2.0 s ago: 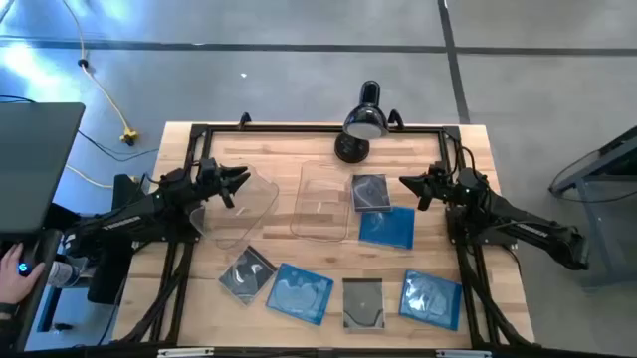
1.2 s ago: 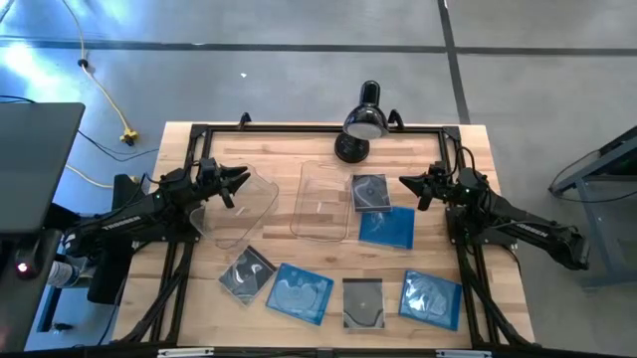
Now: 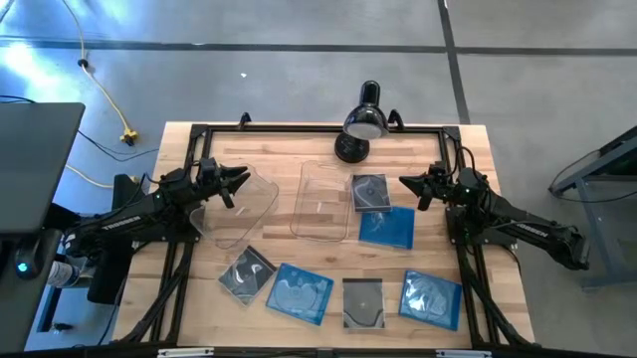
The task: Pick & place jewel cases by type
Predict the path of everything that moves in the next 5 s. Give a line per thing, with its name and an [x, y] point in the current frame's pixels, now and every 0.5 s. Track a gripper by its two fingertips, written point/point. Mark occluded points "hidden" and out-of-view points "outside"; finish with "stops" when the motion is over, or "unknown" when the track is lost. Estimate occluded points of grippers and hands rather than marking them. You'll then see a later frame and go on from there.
robot's left gripper: [247, 169]/[250, 174] [247, 169]/[250, 174] [247, 169]/[250, 174] [247, 169]/[250, 174] [240, 165]/[239, 172] [238, 172]/[235, 180] [277, 186]/[276, 194] [290, 195]/[291, 203] stops
robot's right gripper: [400, 179]/[400, 179] [400, 179]/[400, 179] [400, 179]/[400, 179] [400, 179]/[400, 179] [415, 153]/[415, 153] [427, 171]/[427, 171] [407, 181]/[407, 181] [403, 200]/[404, 200] [394, 194]/[401, 194] [388, 196]/[394, 197] [379, 197]/[385, 198]

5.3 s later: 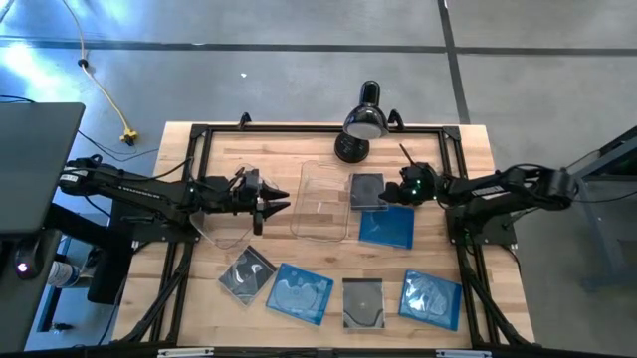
black CD jewel case: [368, 192] [361, 187] [360, 186] [350, 188] [346, 188] [345, 188] [344, 187] [343, 187] [342, 187] [341, 187] [347, 188]
clear plastic bin: [321, 201] [318, 201] [317, 201] [311, 203] [308, 204] stops
robot's right gripper: [377, 196]/[382, 197] [373, 190]/[377, 191] [370, 190]/[374, 190] [362, 192]/[366, 192] [358, 191]/[361, 191] [351, 191]/[355, 191] [346, 192]/[351, 191] [341, 200]/[346, 200] [343, 199]/[345, 199] [343, 200]/[344, 200] [350, 200]/[351, 200]

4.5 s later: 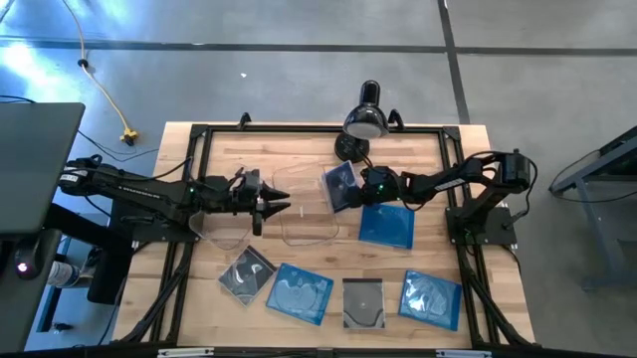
black CD jewel case: [341, 187] [347, 188] [345, 187] [325, 190] [314, 199] [307, 208] [306, 217] stops
robot's right gripper: [343, 200]/[344, 200] [350, 200]/[351, 200] [351, 200]/[351, 200] [326, 204]/[327, 203] [311, 207]/[312, 207] [310, 211]/[313, 210] [311, 212]/[313, 212] [314, 212]/[318, 211] [315, 208]/[321, 206] [321, 206]/[327, 203] [361, 248]/[363, 240]

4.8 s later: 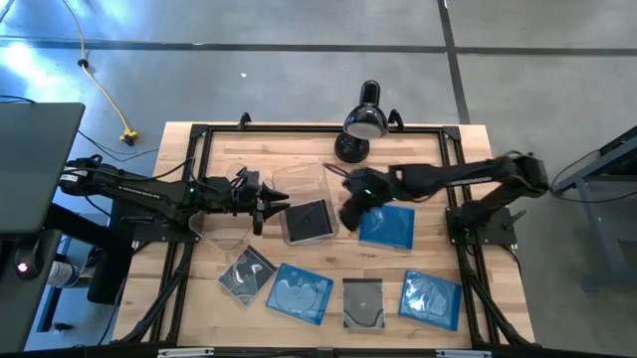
robot's left gripper: [289, 198]/[290, 205] [291, 223]/[289, 232] [319, 261]/[317, 271] [334, 283]/[332, 293] [335, 289]/[335, 299] [336, 294]/[336, 304] [335, 295]/[334, 304] [333, 299]/[332, 308] [331, 298]/[330, 308] stops
robot's right gripper: [342, 218]/[345, 212] [379, 276]/[382, 267] [388, 294]/[390, 288] [391, 296]/[391, 296] [388, 301]/[388, 301] [390, 305]/[390, 305] [385, 305]/[385, 305] [377, 304]/[377, 304] [372, 304]/[372, 304] stops

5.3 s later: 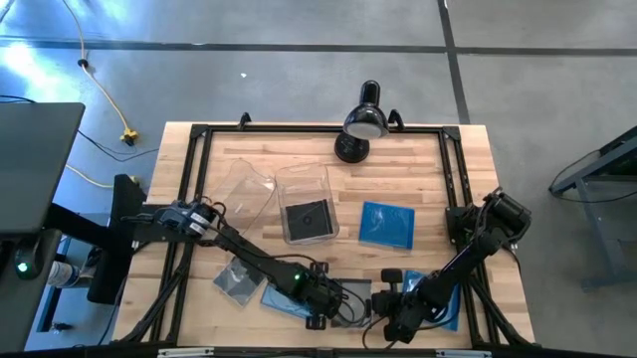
black CD jewel case: [351, 303] [351, 301] [349, 300] [343, 298] [338, 295] [333, 292] stops
robot's left gripper: [331, 293]/[331, 303] [333, 291]/[333, 300] [328, 287]/[328, 296] [325, 285]/[325, 295] [312, 278]/[312, 287] [309, 275]/[309, 284] [299, 265]/[300, 274] [297, 263]/[300, 272] [257, 263]/[259, 267] [234, 251]/[234, 251] [217, 242]/[217, 242]
robot's right gripper: [371, 304]/[371, 304] [370, 303]/[370, 303] [365, 302]/[365, 302] [359, 301]/[359, 301] [348, 296]/[348, 296] stops

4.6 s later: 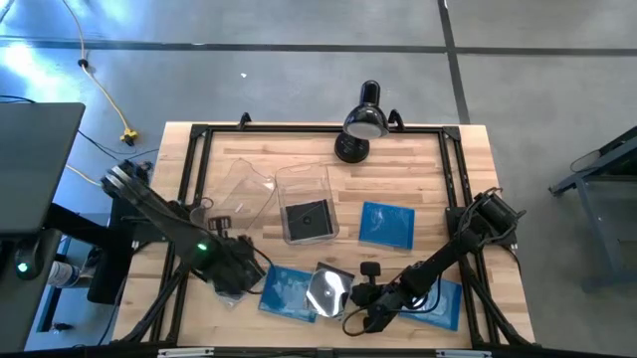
clear plastic bin: [238, 201] [238, 201] [238, 201] [238, 201] [239, 199] [239, 191] [225, 178] [237, 174] [242, 172] stops
robot's left gripper: [233, 250]/[233, 250] [213, 244]/[213, 244] [222, 243]/[222, 245] [225, 238]/[222, 250] [227, 235]/[225, 245] [238, 225]/[238, 225] [245, 214]/[245, 214] [257, 206]/[257, 206] [257, 204]/[257, 207] [265, 204]/[266, 210] [286, 223]/[286, 230]

